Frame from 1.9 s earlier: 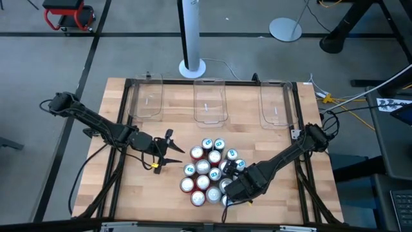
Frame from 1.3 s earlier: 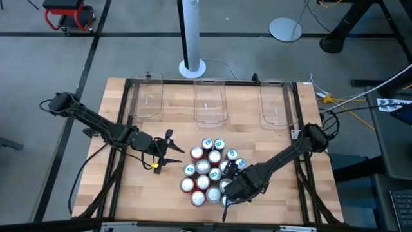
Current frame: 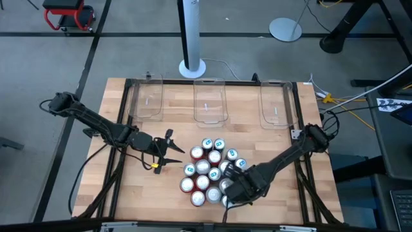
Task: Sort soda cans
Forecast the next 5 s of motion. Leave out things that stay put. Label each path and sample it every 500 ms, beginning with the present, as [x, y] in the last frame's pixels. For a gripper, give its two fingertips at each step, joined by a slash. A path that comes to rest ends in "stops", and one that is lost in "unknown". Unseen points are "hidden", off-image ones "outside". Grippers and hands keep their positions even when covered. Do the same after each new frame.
slim teal can: hidden hidden hidden [262, 156] [259, 132] hidden hidden hidden hidden hidden hidden
robot's right gripper: [246, 182]/[237, 177] [261, 185]/[251, 179] [266, 179]/[257, 171] [271, 158]/[265, 149] [267, 131]/[263, 121] [273, 109]/[270, 99] [279, 97]/[278, 87] [275, 90]/[276, 81] [269, 90]/[269, 82] [266, 92]/[266, 84] [264, 93]/[264, 84]

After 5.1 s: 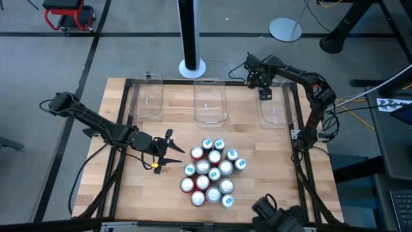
robot's right gripper: [265, 93]/[264, 84] [267, 92]/[266, 83] [268, 90]/[267, 81] [264, 91]/[263, 81] [266, 93]/[264, 81] [269, 86]/[267, 73] [256, 100]/[250, 87] [246, 137]/[235, 126] [238, 166]/[227, 156] [235, 188]/[222, 182] [238, 201]/[225, 195]

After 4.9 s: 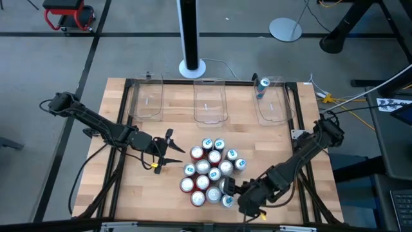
robot's right gripper: [238, 198]/[225, 193] [235, 207]/[222, 202] [233, 206]/[220, 201] [237, 204]/[223, 199] [235, 207]/[221, 202] [236, 208]/[222, 204] [236, 206]/[226, 203] [249, 197]/[239, 191] [261, 181]/[251, 175] [263, 156]/[256, 148] [264, 120]/[259, 110]

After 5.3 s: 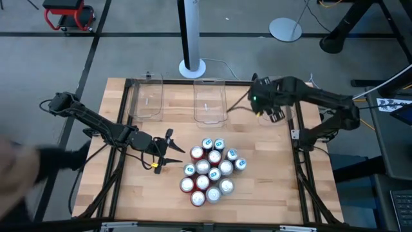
robot's right gripper: [266, 105]/[262, 96] [269, 94]/[267, 85] [270, 95]/[271, 85] [271, 94]/[272, 85] [272, 93]/[274, 83] [273, 93]/[275, 82] [274, 90]/[276, 79] [277, 88]/[278, 76] [263, 93]/[261, 81] [247, 126]/[240, 114] [247, 162]/[237, 150]

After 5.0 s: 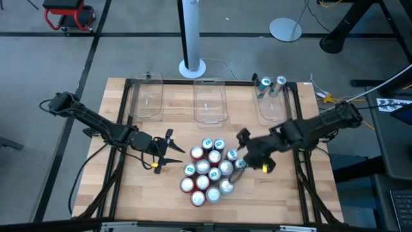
slim teal can: [239, 166] [239, 166] [239, 166] [239, 166] [239, 166] hidden hidden hidden [250, 134] hidden hidden
robot's right gripper: [247, 162]/[237, 150] [239, 178]/[231, 164] [244, 173]/[238, 159] [244, 172]/[240, 158] [242, 173]/[238, 159] [241, 176]/[235, 162] [242, 174]/[237, 165] [254, 162]/[249, 153] [254, 144]/[251, 133] [260, 111]/[259, 100] [271, 100]/[271, 90]

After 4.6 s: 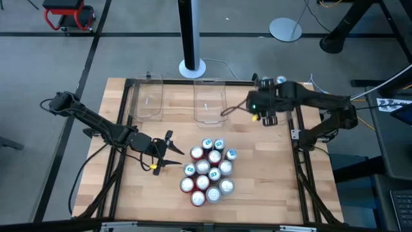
robot's right gripper: [262, 107]/[261, 96] [274, 101]/[274, 91] [273, 101]/[274, 92] [274, 102]/[277, 94] [275, 100]/[278, 89] [276, 98]/[279, 87] [274, 93]/[276, 82] [257, 103]/[255, 90] [242, 119]/[238, 107] [239, 138]/[232, 122] [240, 157]/[230, 141]

